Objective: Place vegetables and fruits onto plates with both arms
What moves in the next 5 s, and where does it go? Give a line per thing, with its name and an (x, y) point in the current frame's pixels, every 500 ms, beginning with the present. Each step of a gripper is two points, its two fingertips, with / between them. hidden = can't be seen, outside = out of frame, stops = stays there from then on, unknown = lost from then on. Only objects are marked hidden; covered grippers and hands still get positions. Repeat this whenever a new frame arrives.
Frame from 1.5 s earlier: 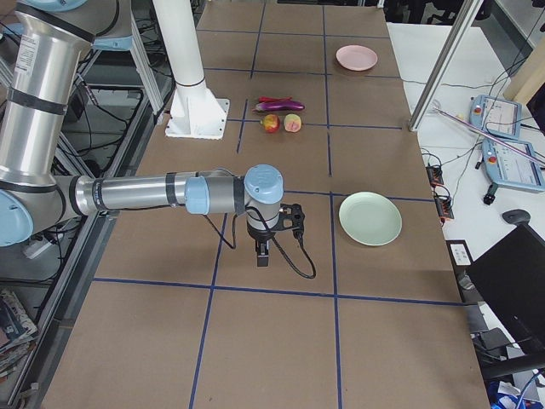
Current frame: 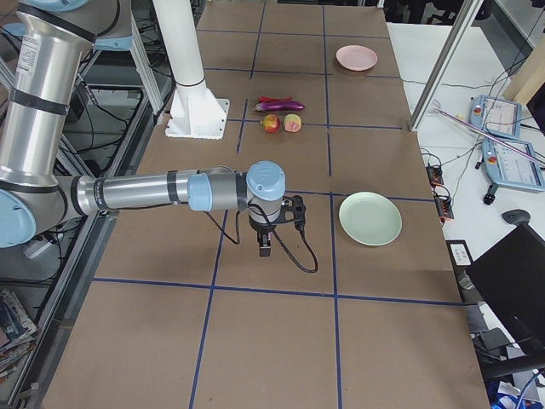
red-yellow pomegranate: (271, 124) hidden hidden hidden (271, 124) (271, 124) (271, 124) (271, 124) (271, 123) (277, 129) (305, 151)
robot's right gripper: (261, 222)/(264, 250) (261, 214)/(265, 241) (270, 189)/(273, 214) (282, 137)/(281, 159) (274, 106)/(272, 124) (275, 104)/(274, 119) (274, 113)/(273, 125) (271, 115)/(271, 126) (268, 117)/(268, 128) (274, 121)/(274, 131) (295, 144)/(296, 155)

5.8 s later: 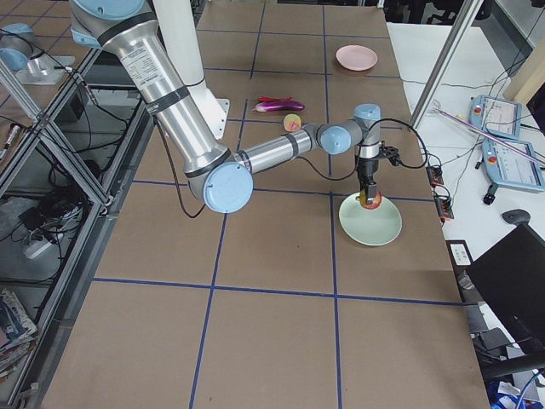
yellow-pink peach: (292, 123) hidden hidden hidden hidden (292, 123) (293, 122) (294, 121) (308, 132) (336, 151) (353, 175)
robot's right gripper: (363, 193)/(368, 204) (357, 184)/(363, 199) (314, 140)/(317, 156) (290, 111)/(291, 126) (289, 106)/(293, 119) (289, 112)/(294, 123) (289, 116)/(294, 128) (289, 117)/(294, 128) (293, 114)/(296, 125) (324, 137)/(329, 149) (361, 180)/(369, 195)

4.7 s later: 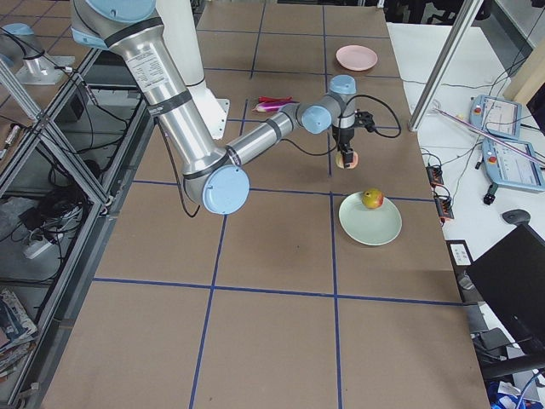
yellow-pink peach: (347, 159) (358, 185) (369, 211) (375, 223) stops
purple eggplant: (279, 107) (279, 107) (279, 107) (279, 107) (279, 107) (279, 106) (282, 105) (285, 103) (295, 97) (327, 76) (358, 55)
robot's left gripper: outside outside outside (305, 7)/(304, 11) (306, 45)/(307, 49) (299, 89)/(299, 97) (294, 98)/(292, 108) (289, 104)/(287, 112) (308, 93)/(307, 97) (348, 62)/(351, 65) (365, 43)/(369, 45)
robot's right gripper: (342, 156)/(347, 168) (364, 195)/(372, 210) (365, 207)/(374, 224) (358, 195)/(368, 215) (342, 190)/(351, 212) (323, 186)/(331, 210) (320, 185)/(328, 209) (320, 185)/(328, 209) (319, 185)/(328, 209) (316, 189)/(324, 213) (312, 188)/(320, 212)

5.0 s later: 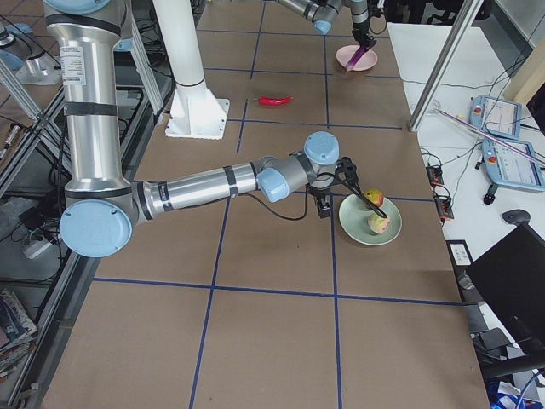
red chili pepper: (274, 101) (274, 101) (274, 101) (274, 101) (274, 101) (274, 101) (278, 98) (298, 83) (316, 71) (330, 63) (344, 56)
robot's left gripper: (364, 44)/(369, 46) (365, 39)/(373, 42) (358, 43)/(370, 46) (327, 73)/(336, 76) (283, 86)/(286, 95) (267, 93)/(266, 104) (267, 97)/(265, 107) (276, 96)/(276, 99) (316, 67)/(318, 69) (344, 55)/(347, 56) (352, 51)/(355, 52)
robot's right gripper: (312, 188)/(320, 212) (313, 186)/(321, 210) (313, 184)/(321, 208) (312, 184)/(321, 208) (312, 183)/(320, 207) (311, 181)/(319, 205) (310, 181)/(318, 204) (309, 181)/(317, 204) (309, 181)/(317, 204) (308, 180)/(316, 203) (306, 176)/(315, 200)

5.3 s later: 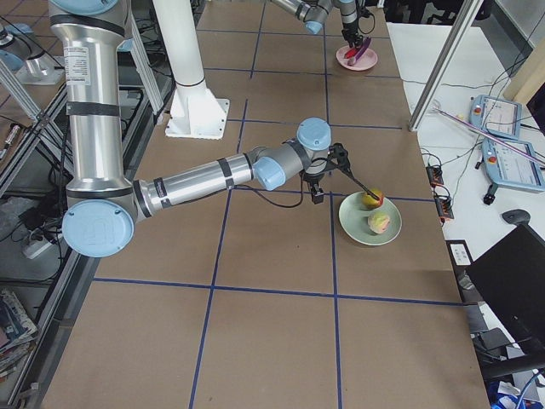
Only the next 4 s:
robot's left gripper: (352, 49)/(356, 51) (347, 45)/(357, 50) (326, 32)/(331, 38) (311, 10)/(307, 17) outside/(298, 1) outside stops
robot's right gripper: (306, 176)/(315, 199) (306, 177)/(314, 200) (314, 194)/(318, 219) (309, 214)/(310, 241) (289, 223)/(287, 251) (284, 227)/(282, 255) (281, 230)/(278, 258) (273, 236)/(273, 264) (271, 235)/(272, 263)

